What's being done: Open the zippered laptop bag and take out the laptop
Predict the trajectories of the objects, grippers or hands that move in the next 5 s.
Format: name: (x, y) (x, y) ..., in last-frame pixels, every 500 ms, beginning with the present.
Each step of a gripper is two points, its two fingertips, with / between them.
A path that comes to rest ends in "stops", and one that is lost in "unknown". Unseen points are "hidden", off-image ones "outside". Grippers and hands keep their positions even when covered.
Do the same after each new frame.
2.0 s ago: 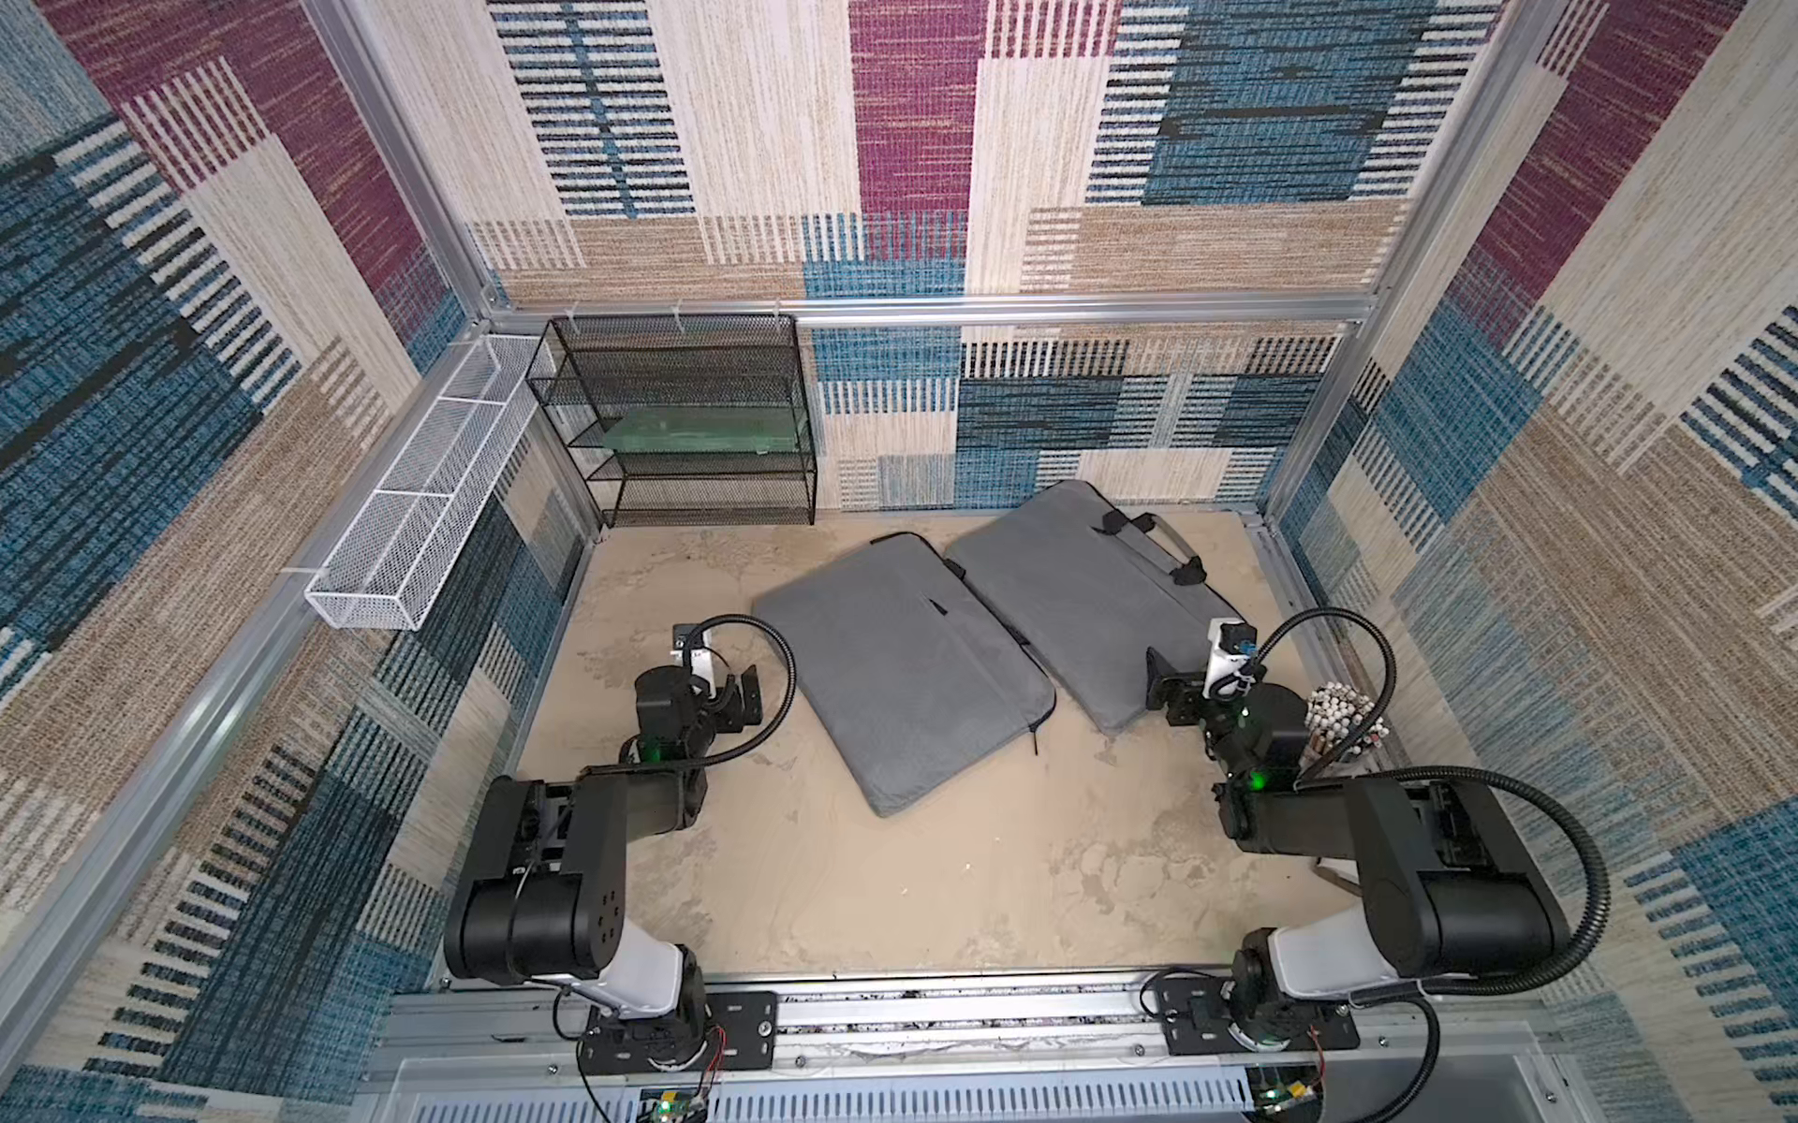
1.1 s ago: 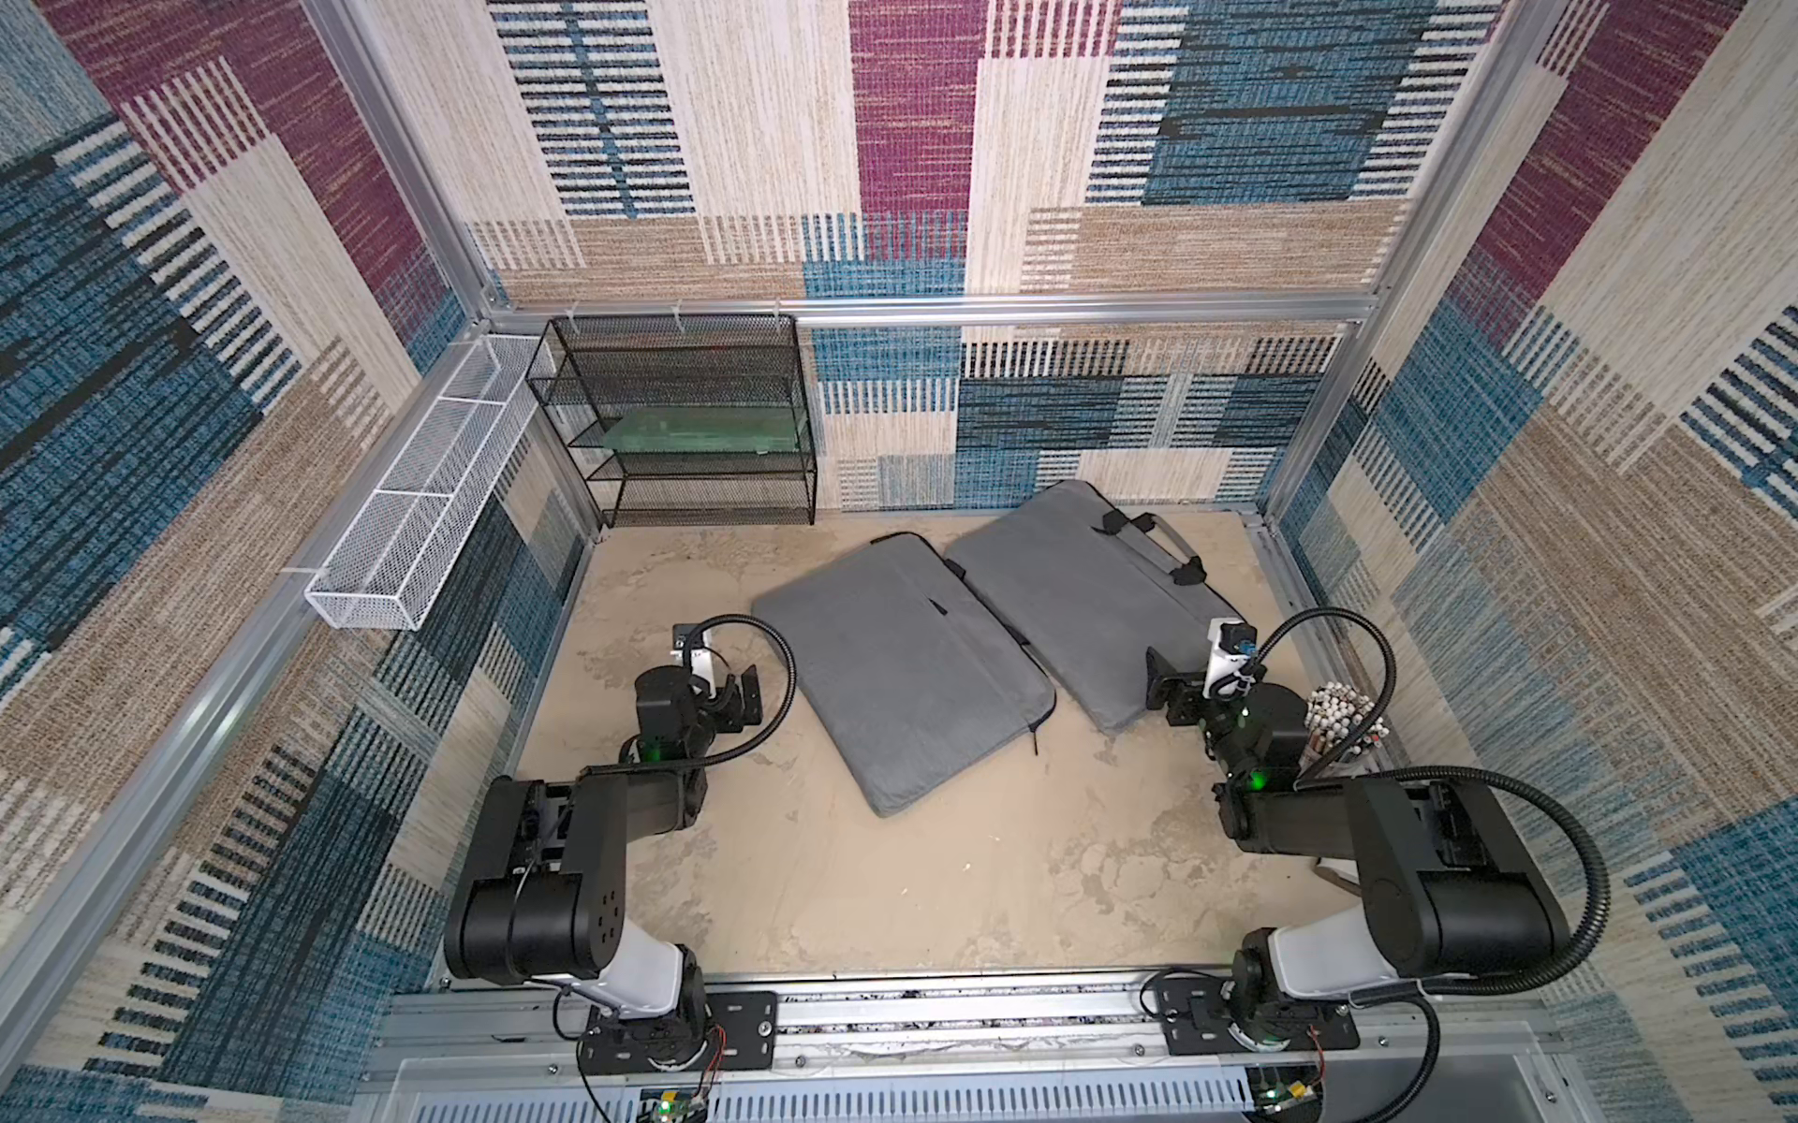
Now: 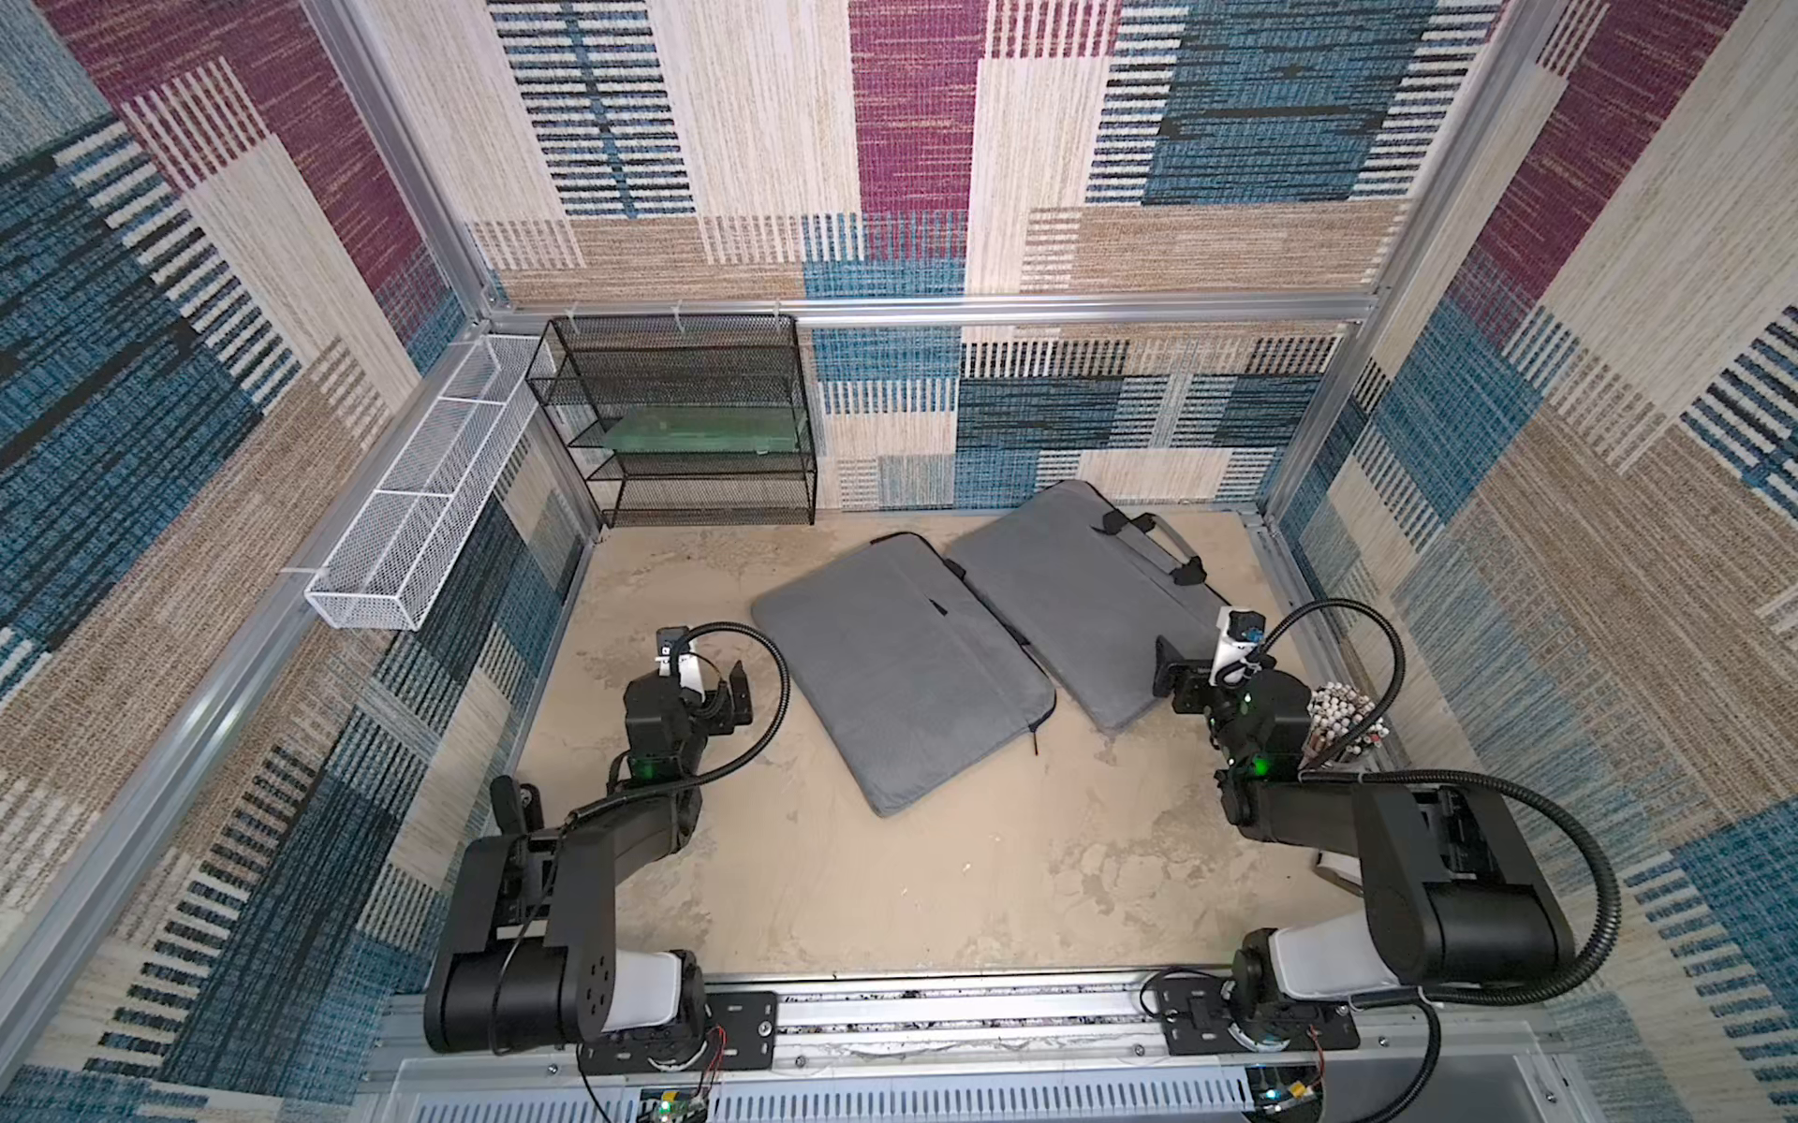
gray zippered laptop bag: (899, 665) (899, 665) (899, 665) (899, 665) (899, 665) (887, 680) (882, 682) (882, 677) (880, 677) (852, 686) (831, 693)
robot's left gripper: (668, 670)/(738, 666) (663, 672)/(730, 651) (784, 702)/(840, 680) (828, 739)/(878, 725) (837, 744)/(855, 737) (806, 757)/(810, 755) (803, 757)/(806, 756) (804, 748)/(807, 747) (801, 747)/(804, 746) (769, 756)/(771, 755) (741, 754)/(746, 750)
robot's right gripper: (1158, 639)/(1225, 639) (1111, 608)/(1177, 612) (1008, 622)/(1070, 622) (1004, 648)/(1065, 649) (1013, 682)/(1072, 684) (1003, 776)/(1044, 770) (994, 783)/(1024, 777) (985, 773)/(1014, 766) (994, 772)/(1000, 770) (1000, 761)/(1003, 760) (960, 799)/(964, 798)

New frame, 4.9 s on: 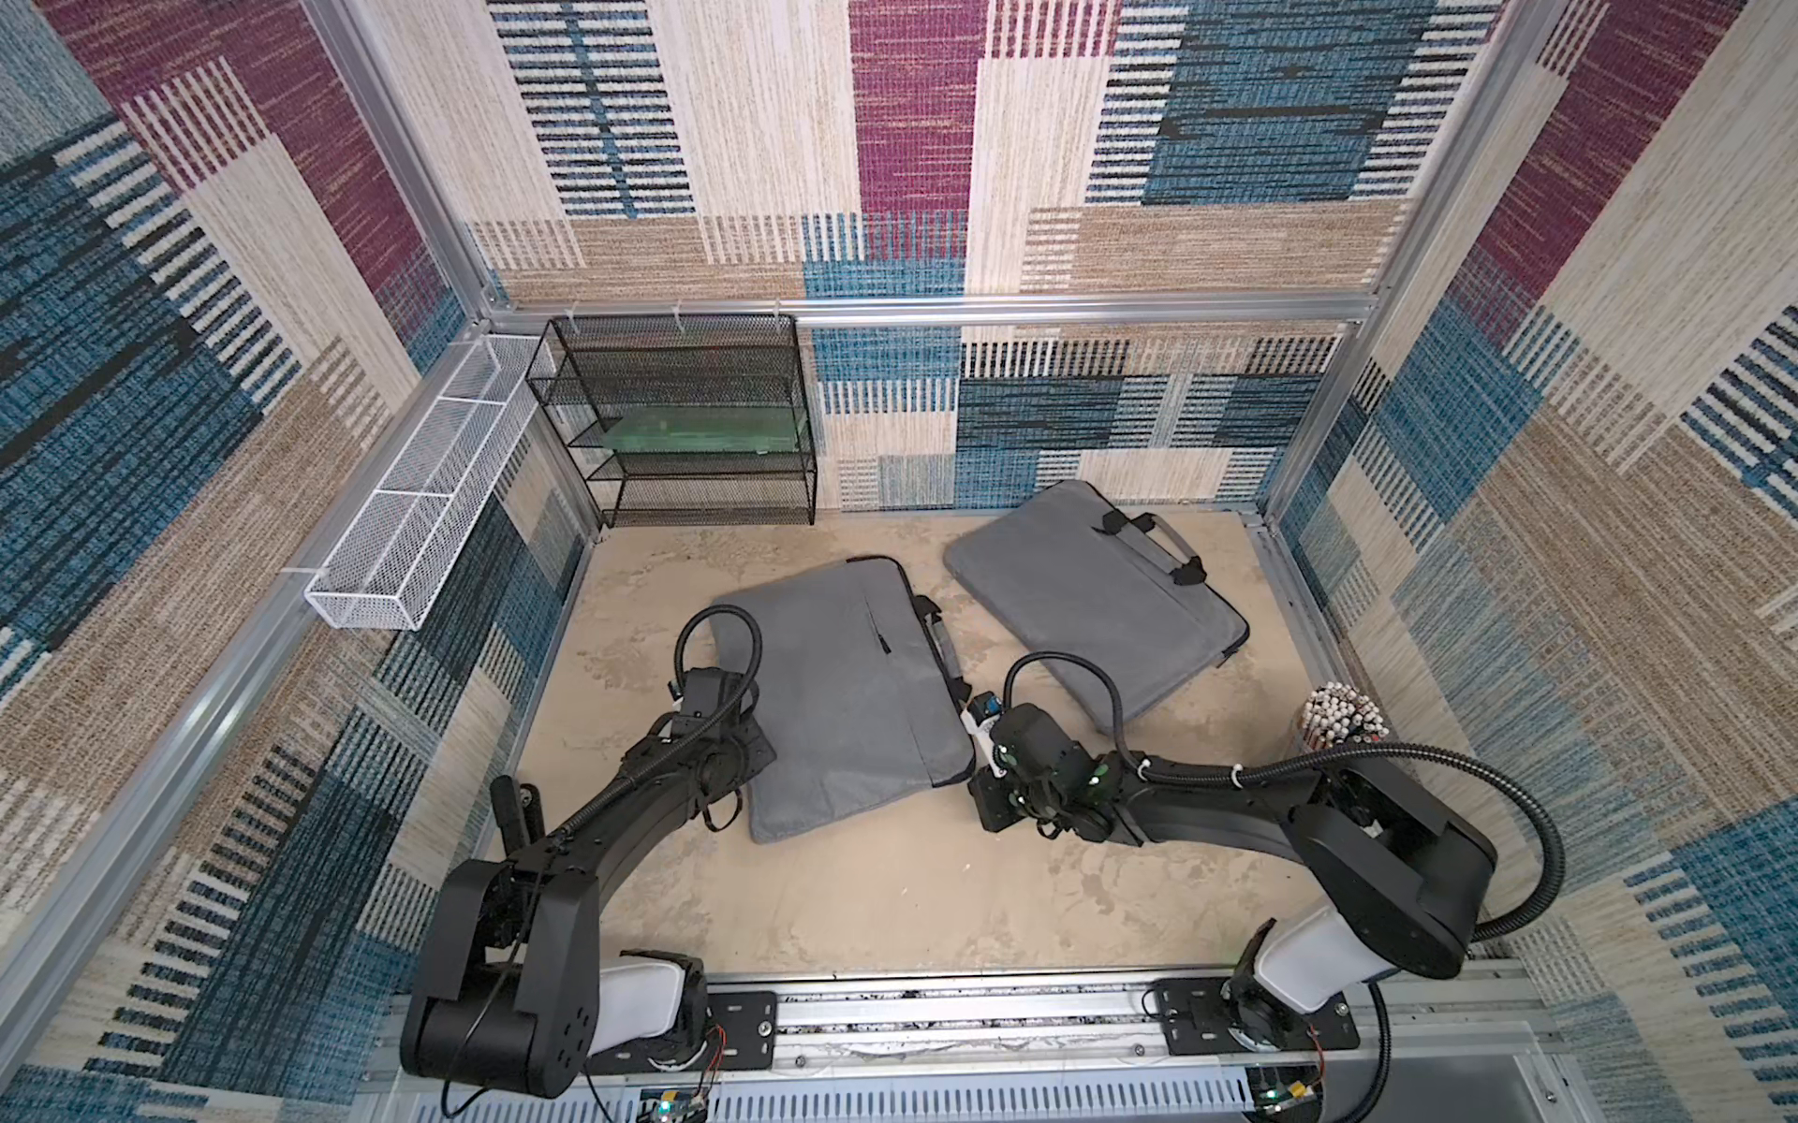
robot's left gripper: (743, 757)/(747, 754) (712, 746)/(760, 714) (739, 826)/(781, 784) (806, 829)/(834, 796) (823, 815)/(832, 804) stops
robot's right gripper: (970, 790)/(973, 788) (911, 835)/(915, 832) (895, 846)/(898, 843) (881, 853)/(884, 850) (882, 852)/(885, 849) (888, 842)/(891, 839) (894, 837)/(897, 834) (905, 835)/(908, 832) (916, 819)/(920, 816) stops

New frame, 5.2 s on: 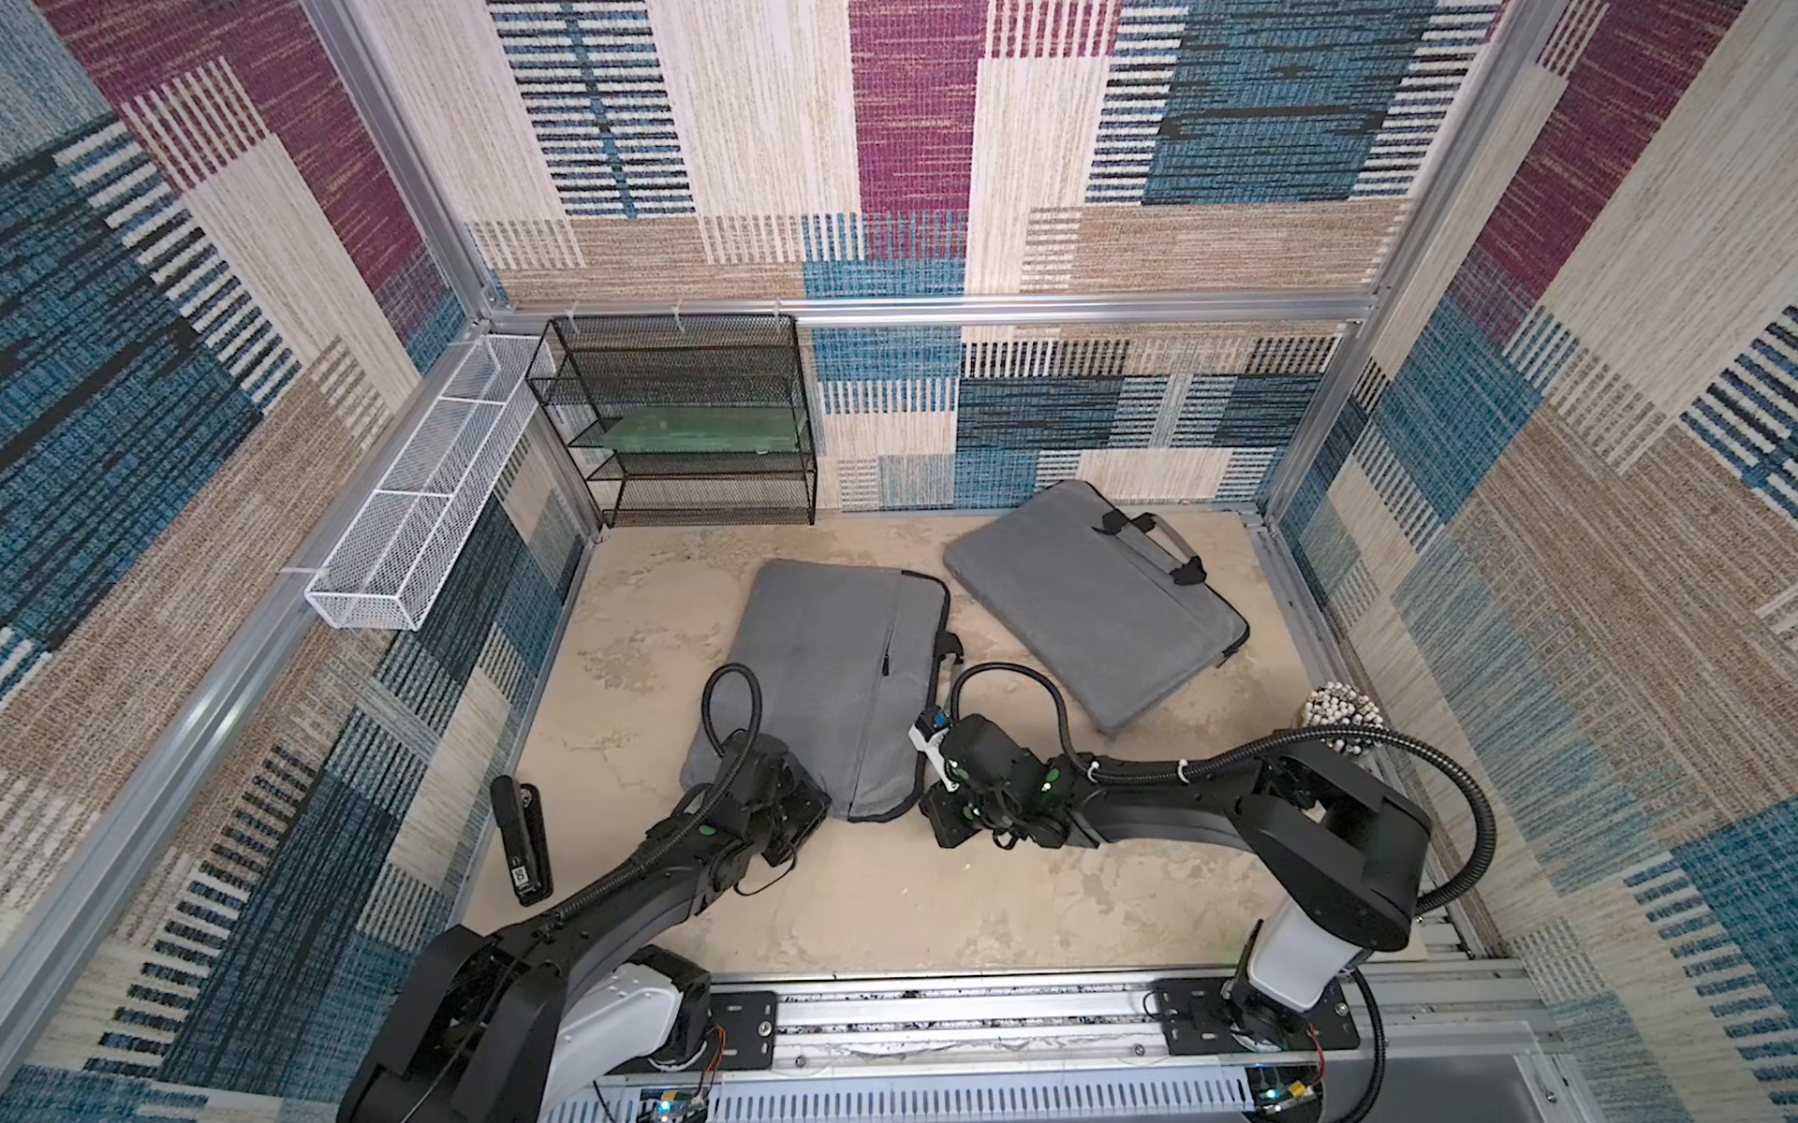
robot's left gripper: (823, 806)/(824, 804) (822, 805)/(823, 803) (819, 806)/(820, 805) (811, 813)/(812, 811) (809, 805)/(810, 804) (815, 792)/(817, 791) (803, 775)/(806, 773) (775, 813)/(809, 774) (808, 825)/(829, 800) (828, 810)/(832, 806) (832, 807)/(833, 805)
robot's right gripper: (924, 807)/(927, 805) (927, 798)/(930, 797) (929, 795)/(932, 793) (925, 792)/(928, 790) (921, 818)/(924, 815) (926, 801)/(929, 799) (905, 802)/(908, 800) (873, 822)/(876, 819) stops

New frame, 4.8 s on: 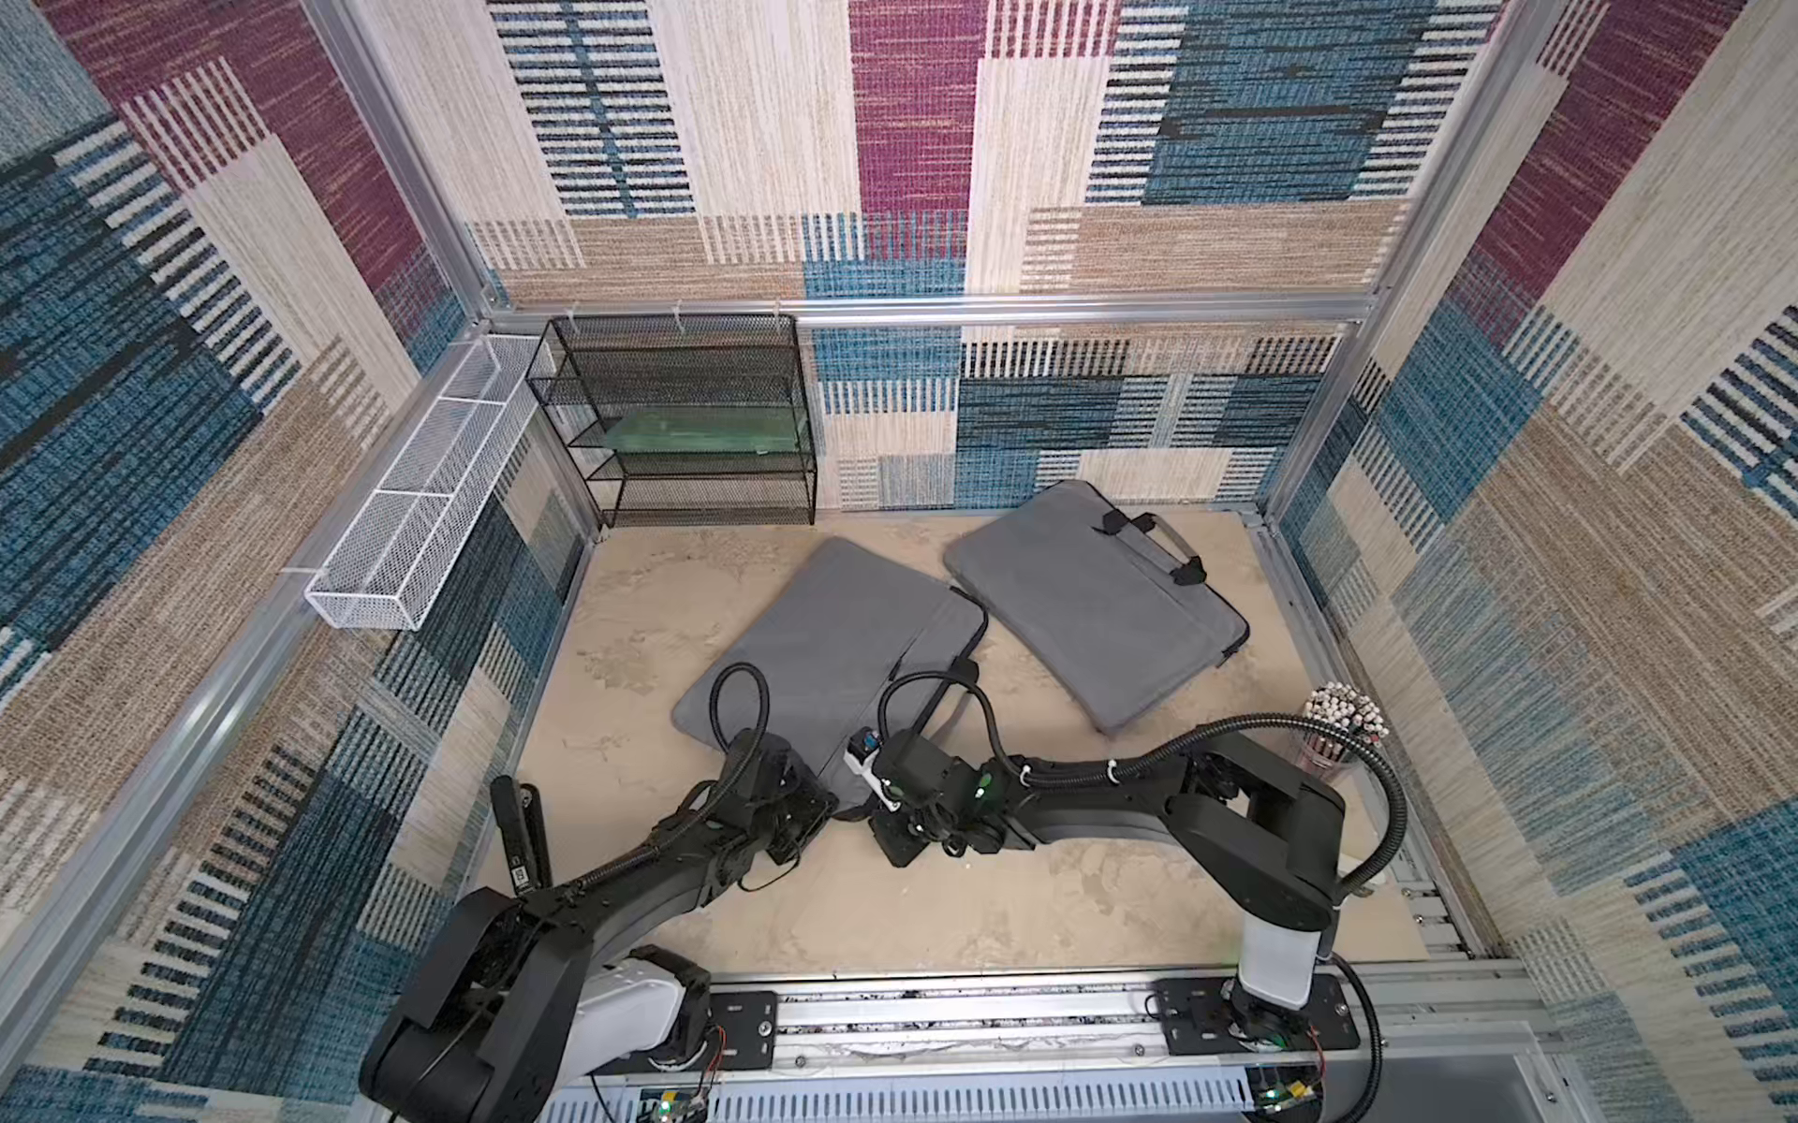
robot's left gripper: (832, 807)/(833, 805) (831, 806)/(832, 805) (830, 807)/(832, 805) (829, 809)/(830, 807) (828, 809)/(830, 807) (824, 810)/(825, 808) (822, 811)/(823, 809) (803, 818)/(804, 816) (783, 832)/(784, 829) (773, 830)/(774, 827) (757, 828)/(759, 826)
robot's right gripper: (873, 828)/(876, 826) (882, 817)/(885, 814) (893, 799)/(896, 797) (899, 793)/(902, 791) (906, 782)/(909, 780) (911, 770)/(915, 768) (919, 755)/(923, 754) (927, 742)/(930, 741) (932, 739)/(935, 738) (941, 737)/(945, 736) (954, 730)/(958, 730)

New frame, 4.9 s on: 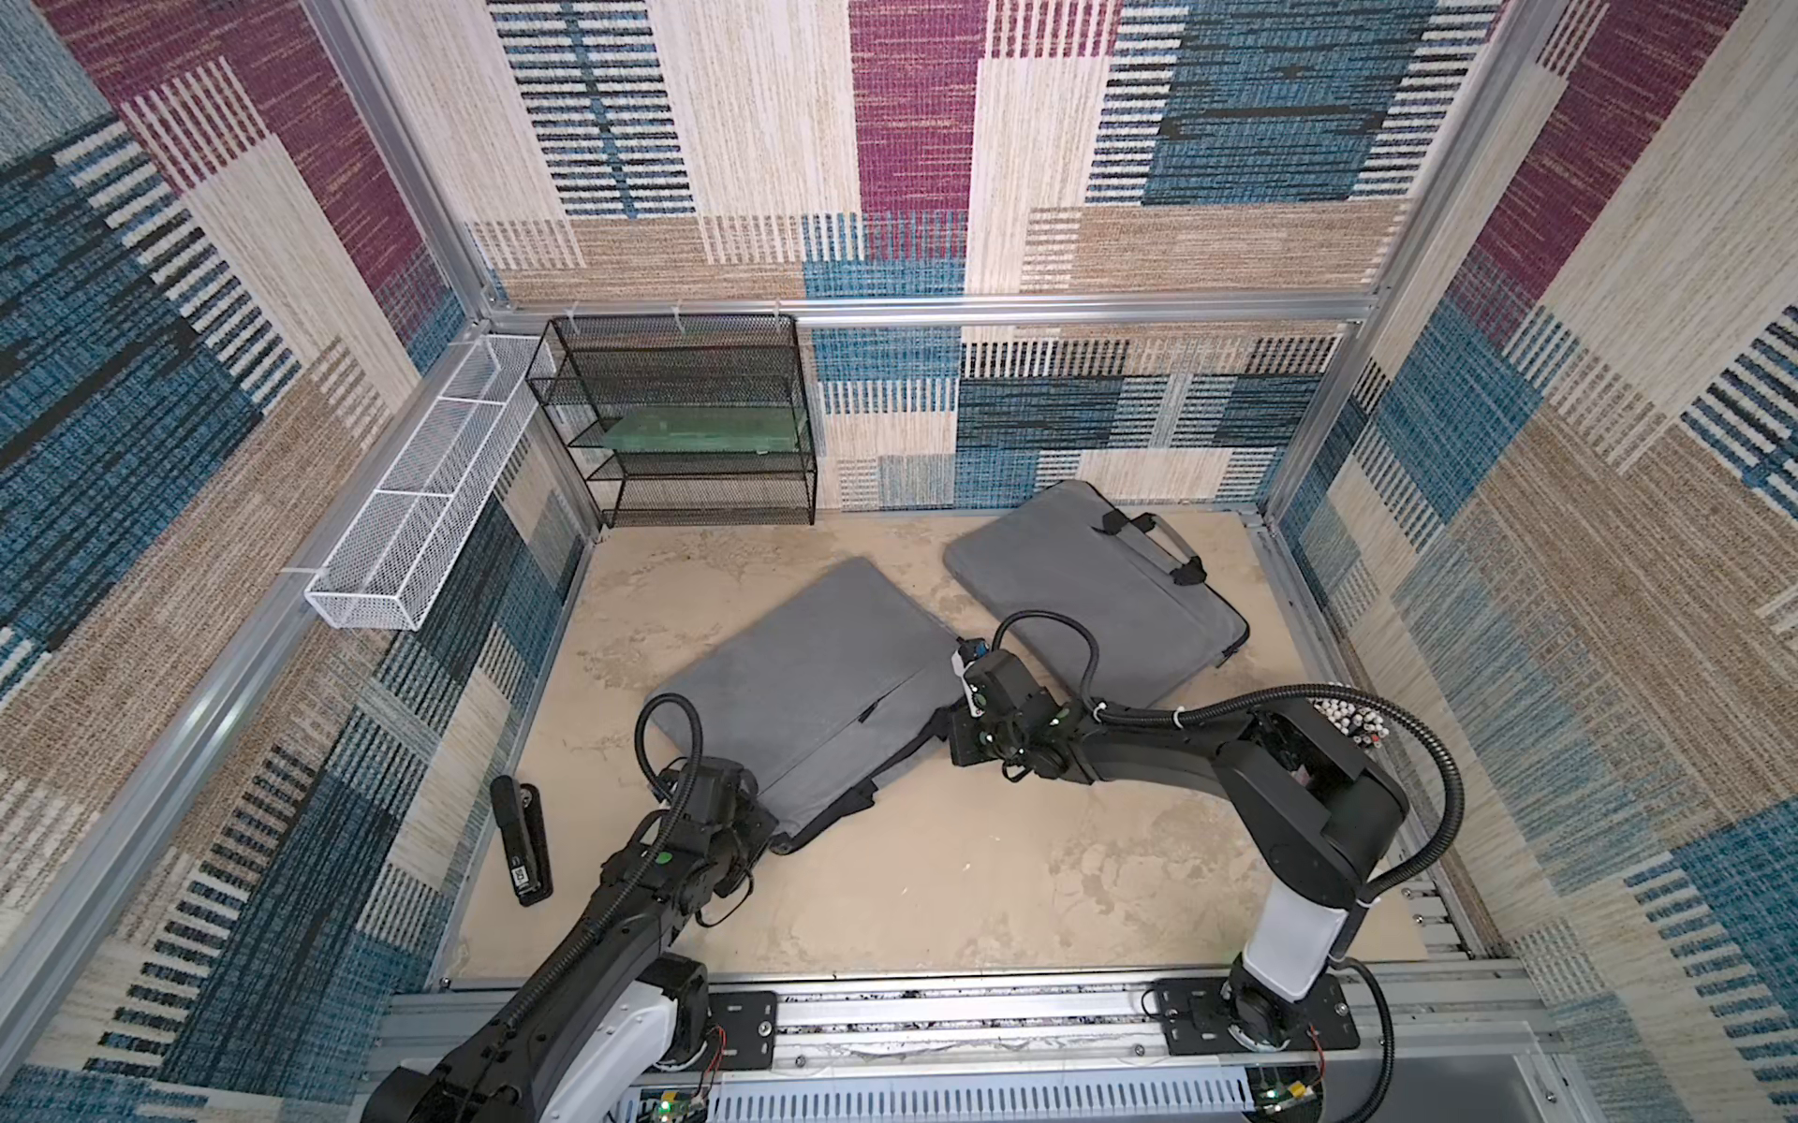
robot's left gripper: (759, 828)/(761, 826) (738, 829)/(740, 827) (716, 823)/(718, 821) (708, 820)/(709, 817) (697, 788)/(699, 786) (681, 769)/(702, 744) (693, 791)/(722, 758) (796, 793)/(827, 777) (858, 791)/(890, 785) (842, 789)/(874, 784) (859, 790)/(860, 790)
robot's right gripper: (953, 730)/(956, 730) (964, 730)/(968, 729) (976, 743)/(980, 742) (971, 758)/(975, 757) (962, 770)/(965, 770) (947, 777)/(950, 776) (944, 781)/(947, 780) (937, 783)/(941, 782) stops

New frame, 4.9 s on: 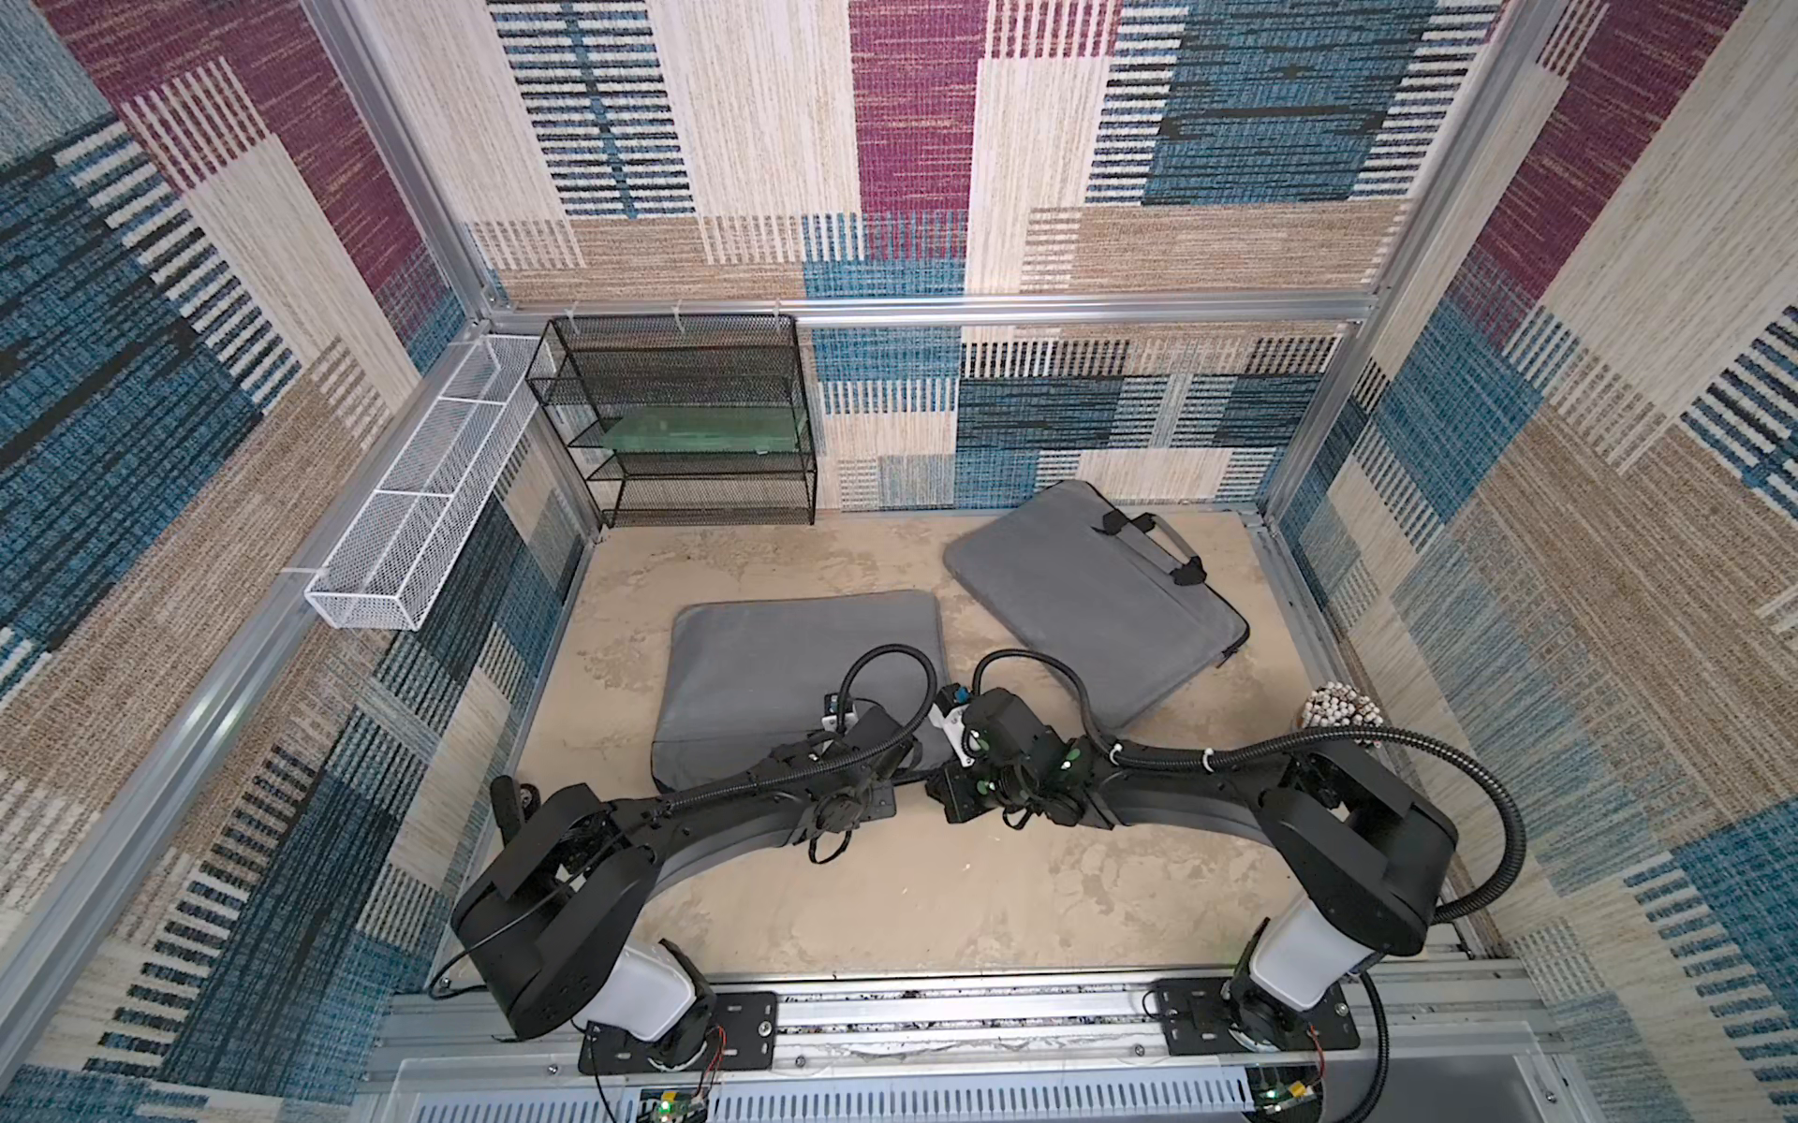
robot's left gripper: (856, 791)/(863, 790) (853, 797)/(854, 797) (848, 803)/(850, 803) (849, 806)/(850, 806) (853, 822)/(854, 822) (850, 830)/(852, 830) (849, 827)/(850, 826) (848, 822)/(850, 822) (806, 821)/(837, 814) (806, 789)/(839, 780) (867, 800)/(871, 799)
robot's right gripper: (926, 791)/(930, 790) (931, 794)/(934, 793) (939, 795)/(942, 794) (950, 800)/(953, 798) (957, 825)/(960, 823) (968, 806)/(971, 804) (971, 794)/(974, 792) (969, 783)/(972, 781) (955, 815)/(958, 812) (944, 836)/(947, 834) (947, 833)/(950, 831)

